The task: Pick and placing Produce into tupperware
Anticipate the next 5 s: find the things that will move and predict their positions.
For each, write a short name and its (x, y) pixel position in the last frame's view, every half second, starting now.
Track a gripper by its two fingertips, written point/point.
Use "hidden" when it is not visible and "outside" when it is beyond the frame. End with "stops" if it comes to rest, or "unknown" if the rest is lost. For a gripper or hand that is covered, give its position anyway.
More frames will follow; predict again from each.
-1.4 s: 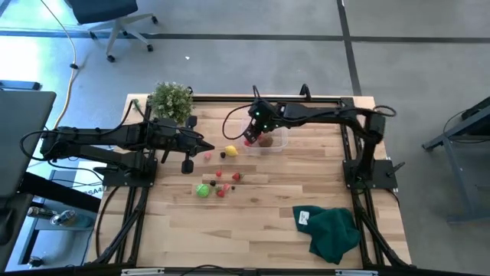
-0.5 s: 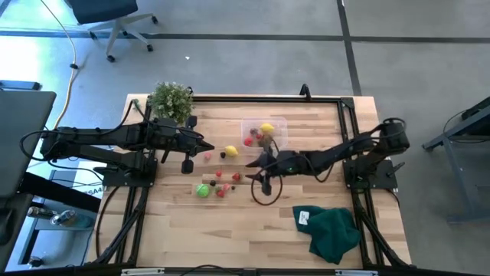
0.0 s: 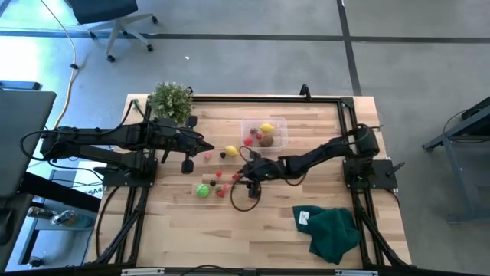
red strawberry: (237, 176) (237, 176) (237, 176) (237, 176) (237, 176) (237, 176) (234, 174) (245, 146) (256, 119) hidden hidden
robot's right gripper: (237, 181)/(237, 173) (235, 181)/(236, 172) (235, 181)/(237, 169) (234, 182)/(236, 171) (235, 182)/(237, 173) (235, 181)/(236, 173) (232, 179)/(233, 172) (233, 153)/(235, 144) (259, 118)/(264, 111) (274, 126)/(280, 122) (273, 137)/(278, 133)

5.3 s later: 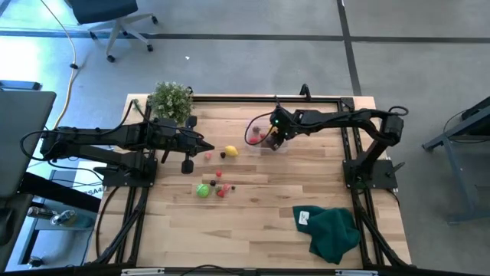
robot's right gripper: (273, 138)/(278, 134) (279, 143)/(282, 136) (279, 142)/(282, 136) (278, 142)/(281, 134) (276, 135)/(280, 128) (269, 139)/(270, 133) (250, 165)/(252, 155) (236, 185)/(238, 176) (236, 188)/(239, 179) (233, 191)/(235, 182) (233, 191)/(234, 182)

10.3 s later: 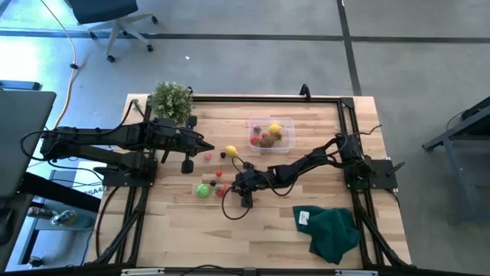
small dark blueberry: (233, 188) (233, 188) (233, 185) (238, 164) (259, 126) hidden hidden hidden hidden hidden (287, 137)
robot's right gripper: (231, 191)/(232, 186) (232, 189)/(232, 186) (232, 188)/(232, 185) (233, 165)/(234, 161) (265, 122)/(267, 118) (282, 127)/(285, 125) (282, 135)/(284, 132) (282, 134)/(284, 132) (280, 135)/(282, 133) (279, 137)/(281, 134) (272, 135)/(276, 130)

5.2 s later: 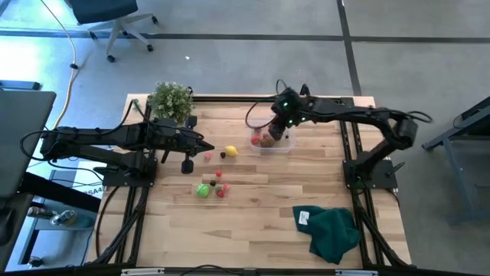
robot's right gripper: (269, 127)/(273, 123) (254, 126)/(254, 119) (238, 130)/(240, 121) (233, 146)/(235, 138) (231, 153)/(233, 145) (229, 152)/(232, 142) (229, 155)/(232, 145) (229, 156)/(232, 146) stops

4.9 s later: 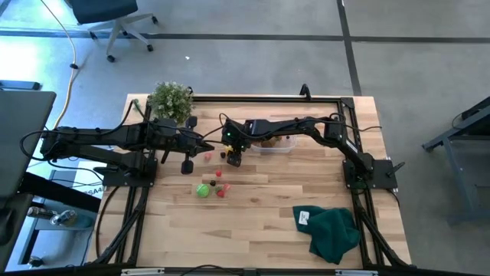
yellow lemon: (231, 151) (231, 151) (230, 150) (230, 143) hidden hidden hidden hidden hidden hidden (275, 126)
robot's right gripper: (228, 156)/(231, 149) (228, 156)/(231, 149) (228, 155)/(230, 148) (228, 148)/(231, 141) (232, 139)/(234, 132) (242, 129)/(245, 122) (247, 128)/(250, 122) (248, 132)/(251, 125) (250, 137)/(253, 130) (272, 136)/(277, 130) (274, 136)/(279, 130)

